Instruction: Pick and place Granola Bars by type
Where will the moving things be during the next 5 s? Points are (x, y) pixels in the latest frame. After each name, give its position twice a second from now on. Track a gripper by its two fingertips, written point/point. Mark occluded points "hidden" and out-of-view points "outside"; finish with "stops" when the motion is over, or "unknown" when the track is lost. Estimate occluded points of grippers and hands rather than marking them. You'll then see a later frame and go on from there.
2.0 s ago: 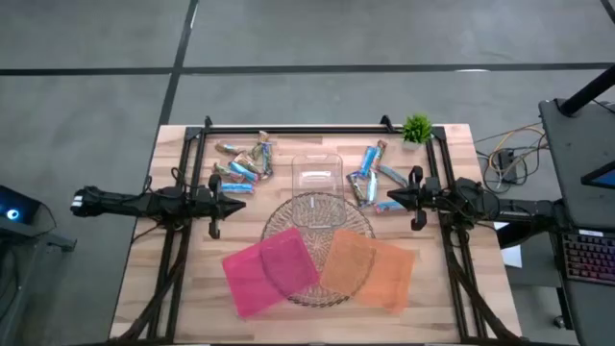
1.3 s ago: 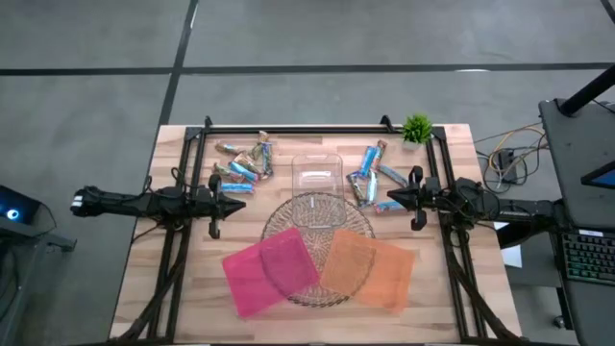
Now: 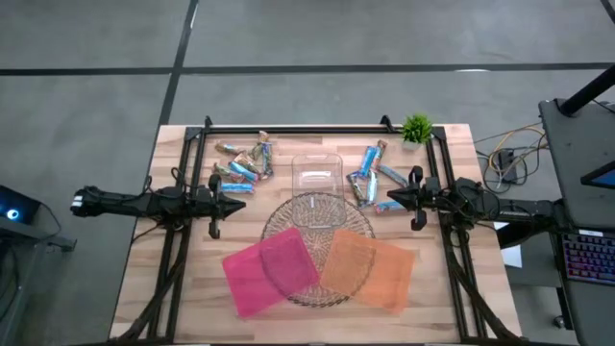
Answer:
robot's left gripper: (249, 208)/(249, 208) (249, 208)/(249, 208) (248, 208)/(248, 208) (244, 199)/(244, 199) (231, 181)/(231, 181) (232, 172)/(232, 172) (243, 175)/(243, 175) (247, 178)/(247, 178) (247, 177)/(247, 177) (246, 169)/(246, 169) (255, 171)/(255, 171)
robot's right gripper: (387, 193)/(387, 193) (387, 193)/(387, 193) (387, 193)/(387, 193) (390, 189)/(390, 189) (406, 172)/(406, 172) (408, 158)/(408, 158) (401, 160)/(401, 160) (397, 165)/(397, 165) (396, 168)/(396, 168) (395, 168)/(395, 168) (388, 169)/(388, 169)

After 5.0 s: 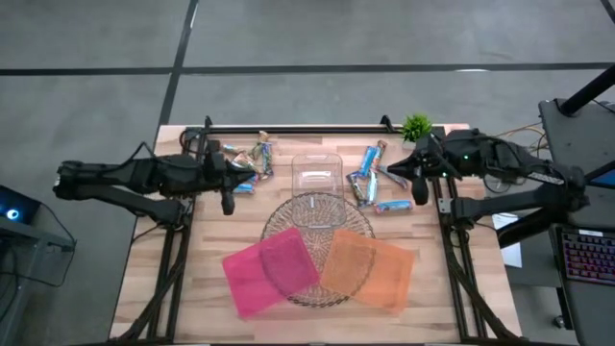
robot's left gripper: (255, 171)/(255, 171) (250, 157)/(250, 157) (254, 158)/(254, 158) (255, 163)/(255, 163) (244, 162)/(244, 162) stops
robot's right gripper: (388, 169)/(388, 169) (396, 169)/(396, 168) (396, 176)/(397, 175) (392, 180)/(392, 179) (389, 182)/(389, 181) (390, 184)/(390, 184) (391, 185)/(391, 184) (395, 192)/(395, 192) (403, 212)/(403, 208) (399, 212)/(398, 199) (395, 213)/(394, 199)

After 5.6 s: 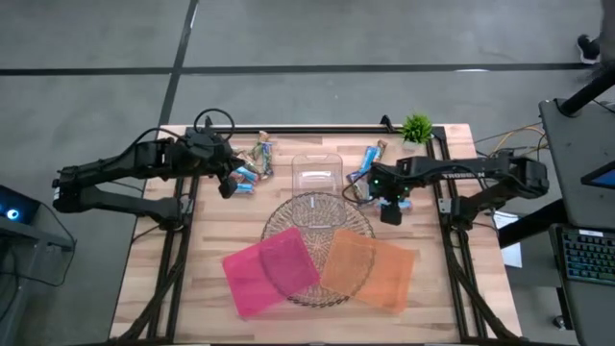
blue granola bar: (393, 206) (393, 205) (394, 205) (392, 203) (386, 196) (374, 200) (350, 228) (314, 259) (293, 266) (291, 266) (284, 260)
robot's right gripper: (382, 211)/(383, 198) (383, 212)/(383, 199) (383, 210)/(382, 201) (382, 207)/(382, 204) (372, 197)/(372, 195) (364, 196)/(364, 194) (335, 231)/(335, 230) (300, 252)/(301, 250) (282, 255)/(283, 254) (281, 253)/(282, 252) (287, 254)/(290, 251)

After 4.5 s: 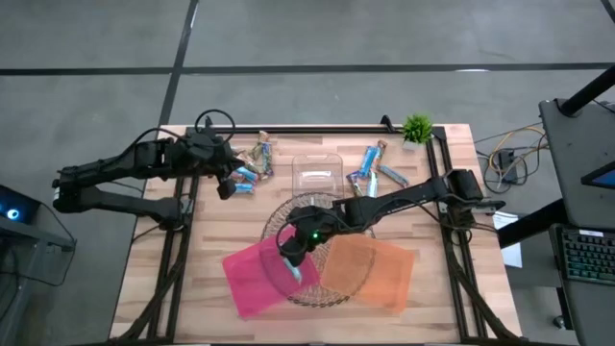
blue granola bar: (291, 266) (284, 260) (275, 256) (260, 256) stops
robot's left gripper: (244, 163)/(244, 163) (244, 163)/(244, 163) (244, 163)/(244, 163) (244, 163)/(244, 163) (245, 164)/(245, 164) (252, 172)/(252, 172) (254, 170)/(255, 172) (252, 170)/(255, 181) (245, 176)/(245, 187) (237, 180)/(238, 191) (244, 185)/(243, 195)
robot's right gripper: (281, 253)/(282, 252) (287, 254)/(290, 251) (285, 254)/(292, 248) (289, 254)/(293, 248) (313, 237)/(313, 237) (333, 213)/(333, 213) (362, 193)/(362, 193) (379, 183)/(379, 183) stops

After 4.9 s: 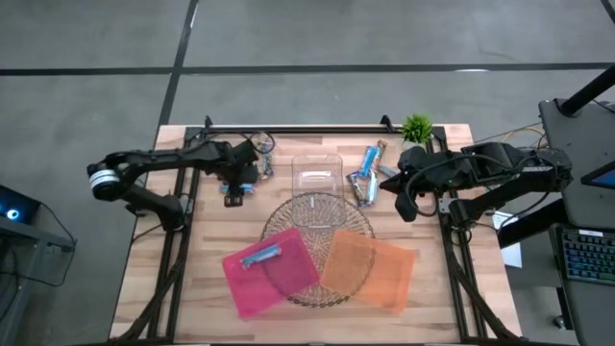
blue granola bar: (236, 188) (236, 188) (236, 187) (236, 187) (238, 180) (244, 175) (256, 180) (264, 198) (267, 234) (267, 261) (272, 274)
robot's left gripper: (243, 184)/(243, 194) (246, 187)/(246, 197) (246, 187)/(245, 196) (246, 190)/(246, 193) (247, 187)/(247, 189) (252, 176)/(253, 179) (261, 183)/(261, 186) (280, 194)/(279, 198) (277, 236)/(276, 240) (275, 265)/(273, 269) (278, 274)/(276, 277)

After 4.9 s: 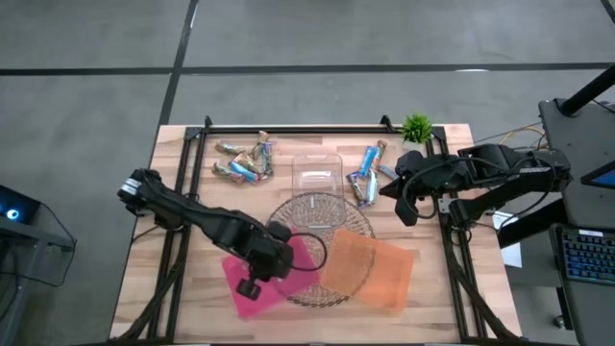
blue granola bar: (270, 273) (276, 277) (283, 282) (286, 285) stops
robot's left gripper: (277, 272)/(275, 275) (277, 281)/(276, 284) (278, 281)/(276, 286) (279, 279)/(275, 288) (277, 282)/(277, 282) (281, 258)/(281, 258) (280, 210)/(280, 210) (270, 189)/(270, 189) (267, 180)/(267, 180) (264, 171)/(264, 171) (264, 167)/(264, 167)
robot's right gripper: (380, 192)/(380, 192) (380, 192)/(380, 192) (380, 192)/(380, 192) (380, 192)/(380, 192) (380, 192)/(380, 192) (380, 192)/(380, 192) (379, 188)/(379, 188) (393, 166)/(393, 166) (398, 153)/(400, 151) (398, 163)/(404, 156) (388, 176)/(394, 167)

